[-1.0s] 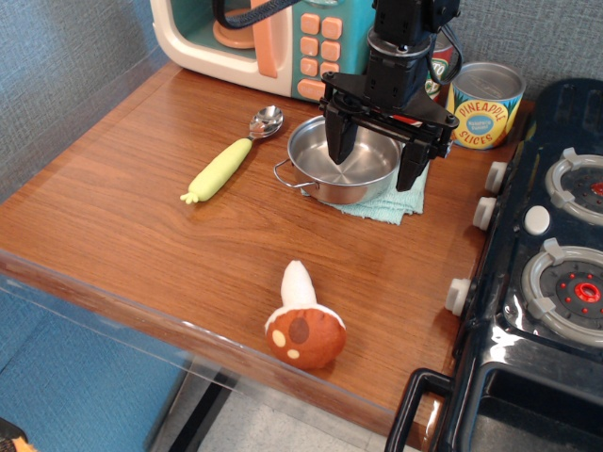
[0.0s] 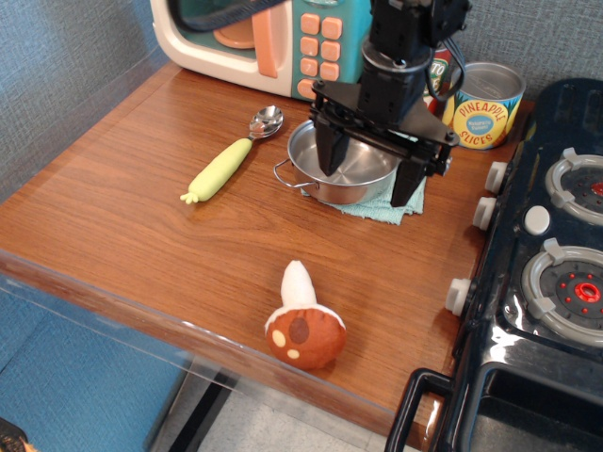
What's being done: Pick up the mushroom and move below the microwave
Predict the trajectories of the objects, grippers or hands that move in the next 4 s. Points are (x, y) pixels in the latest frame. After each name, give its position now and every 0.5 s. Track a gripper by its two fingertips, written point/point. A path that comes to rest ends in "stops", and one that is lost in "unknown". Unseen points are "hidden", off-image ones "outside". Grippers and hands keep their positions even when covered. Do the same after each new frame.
brown and white plush mushroom: (304, 322) (304, 322) (305, 324) (288, 247) (227, 128) (195, 110) (176, 108) (197, 119) (199, 121)
black robot gripper: (327, 173)/(398, 204) (291, 248)/(358, 278) (279, 304)/(331, 322) (272, 222)/(307, 231) (218, 106)/(248, 114) (191, 91)/(219, 101) (173, 91)/(202, 104) (150, 79)/(196, 100) (145, 79)/(195, 102)

